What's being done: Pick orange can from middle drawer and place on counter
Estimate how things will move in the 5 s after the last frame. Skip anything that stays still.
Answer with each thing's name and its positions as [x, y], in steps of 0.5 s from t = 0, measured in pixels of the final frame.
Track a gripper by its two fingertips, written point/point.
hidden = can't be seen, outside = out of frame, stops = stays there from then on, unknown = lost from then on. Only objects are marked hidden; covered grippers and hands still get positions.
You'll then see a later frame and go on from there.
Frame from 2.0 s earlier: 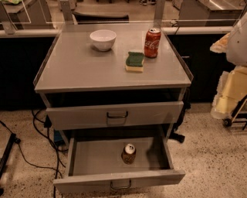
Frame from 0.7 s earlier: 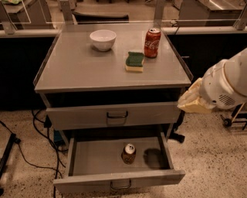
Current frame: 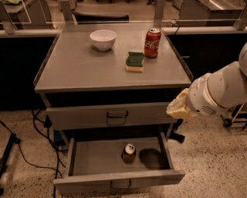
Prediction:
robot gripper with yellow fingers: [167, 108]/[167, 113] [168, 111]/[167, 116] [167, 122]/[167, 126] [166, 136]/[166, 140] [167, 142]/[167, 146] [165, 145]/[165, 149] [160, 148]/[160, 153] [153, 150]/[153, 154] [147, 151]/[147, 155] [144, 148]/[143, 156] [142, 140]/[140, 159]

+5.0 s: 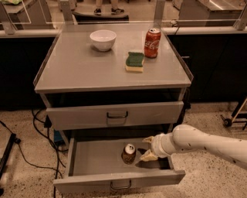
orange can: [129, 154] [129, 154] [129, 154] [129, 154] [129, 154] [129, 154] [129, 154] [129, 154] [129, 154] [130, 152] [132, 148]
robot gripper with yellow fingers: [142, 140]/[140, 159] [140, 140]/[138, 157] [137, 142]/[135, 156] [135, 139]/[132, 160] [132, 137]/[129, 164] [129, 140]/[127, 162] [126, 144]/[124, 160] [126, 144]/[124, 159] [126, 143]/[125, 157] [128, 141]/[126, 156] [129, 136]/[127, 152]

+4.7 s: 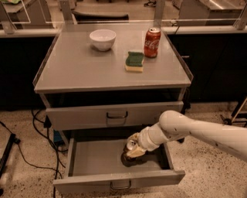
orange can: [131, 150] [133, 147] [133, 138] [133, 121] [132, 92] [132, 88] [132, 75] [132, 62] [129, 55] stops
robot gripper with yellow fingers: [128, 139]/[127, 155] [129, 135]/[128, 150] [129, 125]/[128, 141] [128, 106]/[126, 123] [126, 75]/[122, 95] [125, 71]/[122, 90] [127, 57]/[123, 76] [128, 45]/[123, 61] [124, 38]/[120, 53] [124, 39]/[119, 53] [123, 40]/[119, 53]

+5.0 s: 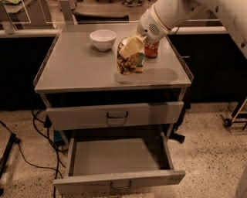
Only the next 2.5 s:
orange can: [128, 56] [125, 60] [124, 63] [123, 66] stops
robot gripper with yellow fingers: [123, 40]/[119, 53] [121, 45]/[117, 57] [120, 48]/[116, 59] [119, 51]/[115, 62] stops

